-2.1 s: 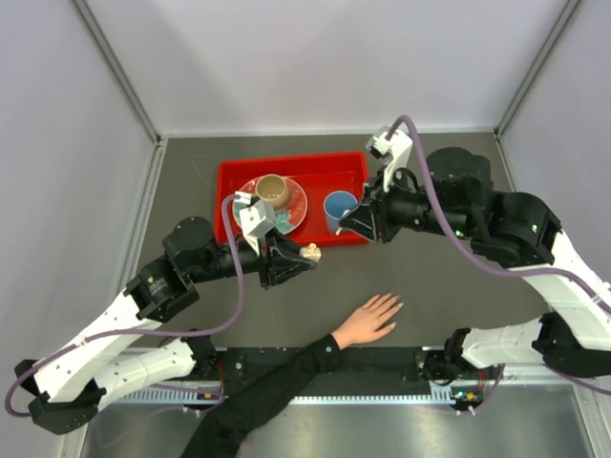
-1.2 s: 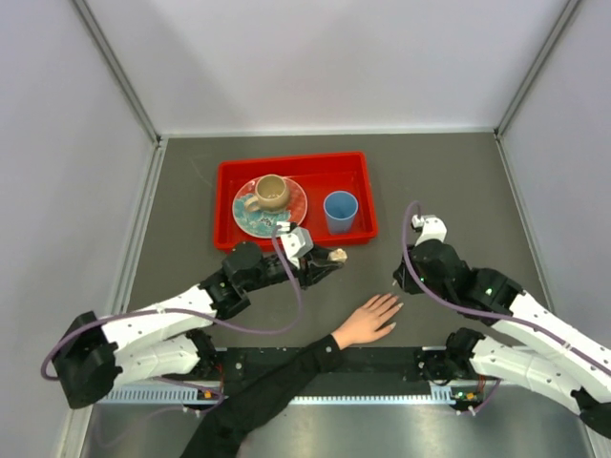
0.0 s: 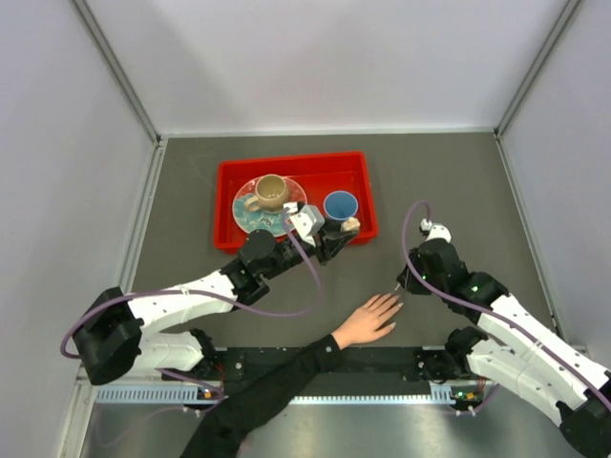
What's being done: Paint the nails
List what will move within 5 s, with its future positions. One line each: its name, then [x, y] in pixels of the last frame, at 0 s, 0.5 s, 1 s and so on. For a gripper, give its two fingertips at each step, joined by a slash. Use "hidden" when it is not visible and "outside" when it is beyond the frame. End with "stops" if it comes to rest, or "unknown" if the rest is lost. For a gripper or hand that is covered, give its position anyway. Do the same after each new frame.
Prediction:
beige nail polish bottle: [350, 225] [358, 172] [362, 155] stops
robot's left gripper: [353, 225]/[356, 230] [360, 173]/[365, 177] [362, 156]/[367, 160] stops

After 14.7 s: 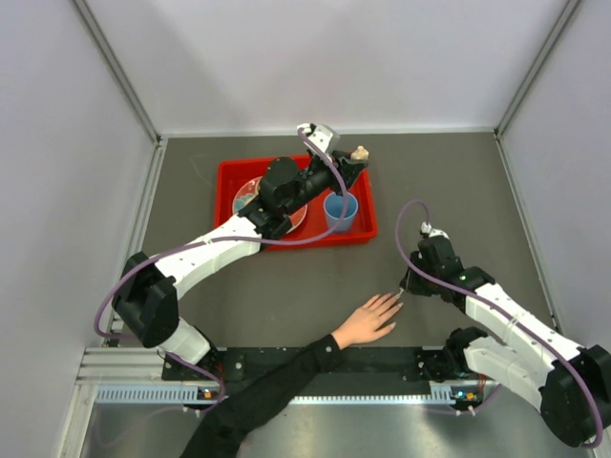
beige nail polish bottle: [360, 155] [360, 155] [360, 155] [360, 155] [359, 154] [358, 154] [356, 152] [337, 176] [311, 245] [311, 266] [309, 270]
white nail polish brush cap: [404, 284] [406, 284] [404, 284] [401, 285] [403, 284] [405, 283] [407, 274] [399, 248] [392, 219] [339, 236] [323, 243]
robot's left gripper: [360, 157]/[365, 161] [360, 157]/[365, 161] [360, 157]/[365, 161] [360, 157]/[365, 161] [360, 157]/[365, 160] [359, 156]/[364, 160] [357, 155]/[362, 158] [341, 179]/[344, 183] [316, 248]/[317, 254] [315, 268]/[315, 274] [313, 271]/[313, 277]
robot's right gripper: [404, 284]/[408, 285] [406, 285]/[410, 285] [406, 280]/[410, 281] [400, 284]/[404, 285] [403, 284]/[406, 285] [404, 284]/[408, 285] [406, 274]/[410, 274] [398, 247]/[401, 247] [388, 219]/[391, 218] [335, 234]/[338, 231] [321, 243]/[324, 239]

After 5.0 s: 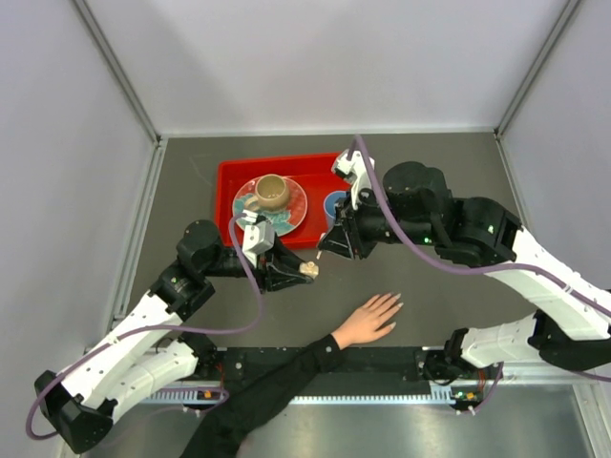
white nail polish brush cap: [322, 243] [315, 246] [316, 247] [316, 248] [314, 247] [312, 248] [313, 251] [312, 253] [311, 256] hidden hidden
robot's left gripper: [313, 271]/[313, 277] [313, 271]/[313, 278] [312, 270]/[313, 277] [312, 269]/[313, 276] [312, 269]/[313, 276] [312, 270]/[312, 277] [312, 270]/[312, 276] [312, 269]/[313, 276] [312, 268]/[313, 274] [313, 261]/[314, 267] [314, 236]/[317, 241]
robot's right gripper: [320, 243]/[323, 240] [311, 246]/[314, 242] [311, 248]/[313, 245] [317, 247]/[319, 244] [311, 247]/[314, 244] [311, 247]/[314, 244] [311, 251]/[314, 247] [310, 251]/[313, 248] [310, 254]/[313, 251] [309, 252]/[312, 249] [311, 227]/[316, 226]

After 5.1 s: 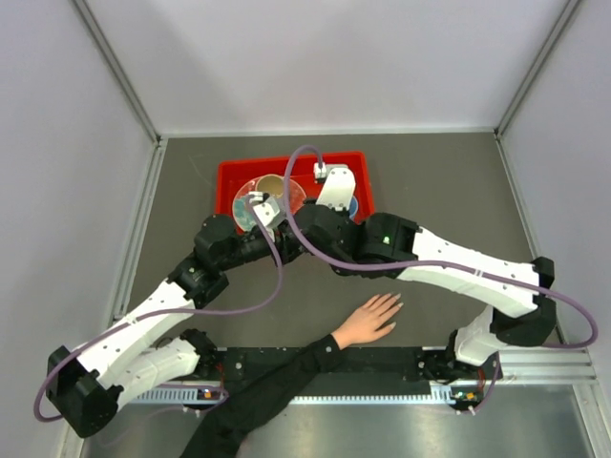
beige nail polish bottle: hidden [327, 260] [326, 265] [323, 264] [320, 249] [308, 245] [322, 261] [324, 272] [321, 263] [315, 248] [315, 241]
white nail polish brush cap: hidden [332, 250] [330, 254] [328, 258] hidden hidden [327, 251] hidden hidden hidden [317, 231]
robot's left gripper: [314, 233]/[317, 239] [324, 245]/[325, 251] [331, 272]/[330, 278] [330, 272]/[329, 278] [325, 250]/[326, 256] [309, 237]/[312, 242] [327, 257]/[327, 263] [328, 275]/[326, 281] [318, 248]/[320, 253] [302, 236]/[306, 241] [325, 252]/[326, 257]
robot's right gripper: [305, 229]/[317, 228] [325, 246]/[352, 225] [331, 264]/[343, 237] [325, 265]/[331, 250] [322, 241]/[324, 240] [297, 230]/[318, 225] [329, 242]/[342, 229] [320, 263]/[324, 254] [314, 239]/[317, 237] [293, 230]/[317, 225] [327, 241]/[343, 228]

